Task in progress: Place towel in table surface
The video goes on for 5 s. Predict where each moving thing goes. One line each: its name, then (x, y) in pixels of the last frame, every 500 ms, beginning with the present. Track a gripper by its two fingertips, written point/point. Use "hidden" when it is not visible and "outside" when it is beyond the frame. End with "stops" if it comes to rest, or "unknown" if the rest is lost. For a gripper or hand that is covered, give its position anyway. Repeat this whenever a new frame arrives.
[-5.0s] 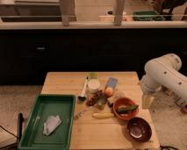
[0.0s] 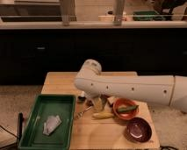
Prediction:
robot's right gripper: (99, 110)/(90, 91) (95, 109)/(85, 90) (90, 109)/(80, 91) (84, 110)/(73, 93) (81, 112)/(69, 95) (78, 114)/(64, 97) (73, 115)/(59, 100) (69, 117)/(54, 102) (65, 120)/(50, 105) (63, 121)/(48, 106) (61, 123)/(46, 108)

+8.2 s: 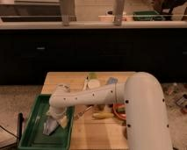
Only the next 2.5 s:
robot's right gripper: (62, 129)/(47, 117) (63, 129)/(47, 117) (62, 129)/(47, 117) (59, 129)/(45, 120) (53, 127)/(49, 124) (52, 126)/(51, 125)

